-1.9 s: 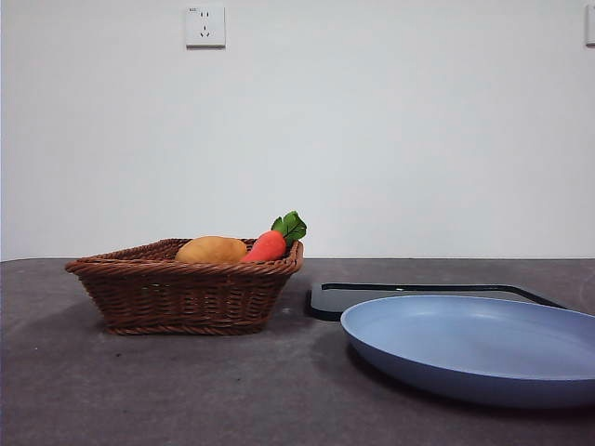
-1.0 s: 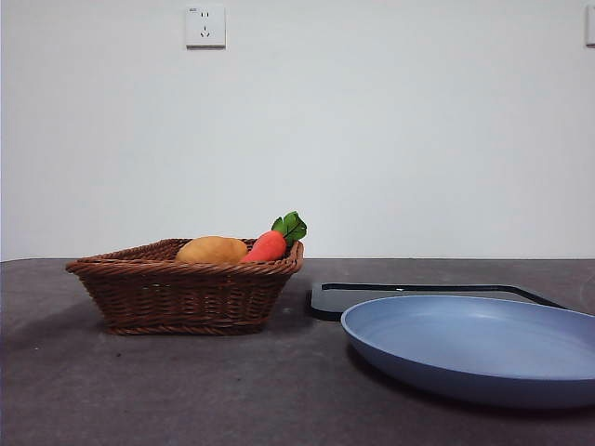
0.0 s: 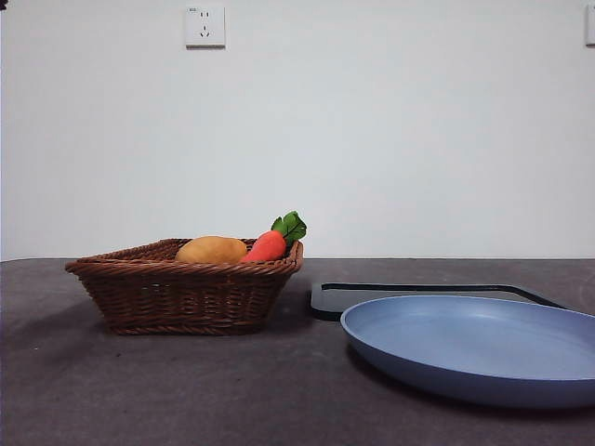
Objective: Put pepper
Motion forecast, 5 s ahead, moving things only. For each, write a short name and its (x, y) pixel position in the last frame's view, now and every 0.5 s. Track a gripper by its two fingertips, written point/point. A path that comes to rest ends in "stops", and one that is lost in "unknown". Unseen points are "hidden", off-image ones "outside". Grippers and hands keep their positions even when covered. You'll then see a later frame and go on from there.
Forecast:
blue plate: (491, 348) (491, 348) (491, 345) (487, 261) (491, 142) (496, 98) (496, 98) (496, 99) (482, 126) (413, 211) (392, 215)
green pepper: hidden hidden hidden hidden hidden hidden hidden hidden (214, 210) (299, 128) (323, 172)
left gripper: outside outside outside outside (98, 140)/(152, 117) (139, 259)/(194, 257) (152, 296)/(197, 294) (156, 291)/(182, 290) (183, 212)/(217, 216) (265, 136)/(307, 136) (288, 178)/(327, 183)
right gripper: outside (571, 257)/(593, 262) (574, 331)/(593, 343) (579, 243)/(593, 254) (592, 123)/(593, 134) outside outside outside outside (512, 211)/(525, 218) (493, 212)/(505, 218)

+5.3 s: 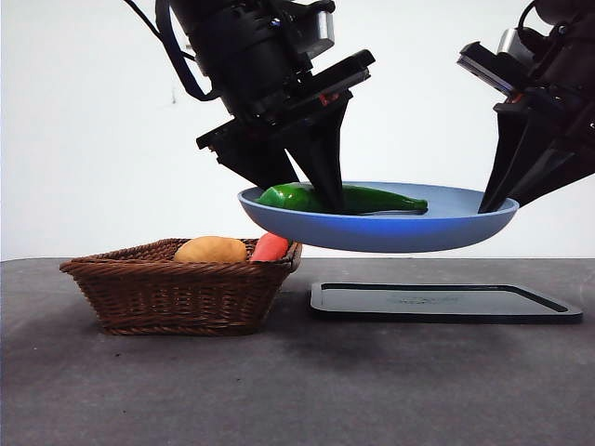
blue plate: (378, 216) (379, 214) (422, 227) (445, 268) (440, 285) stops
green pepper: (338, 199) (339, 196) (398, 215) (432, 260) (430, 278) stops
left gripper: (302, 204)/(338, 212) (303, 164)/(342, 151) outside outside outside outside outside outside outside outside outside
right gripper: (482, 213)/(494, 218) (483, 210)/(496, 216) (512, 230)/(522, 237) (526, 273)/(532, 282) (508, 267)/(536, 283) outside outside outside outside outside outside

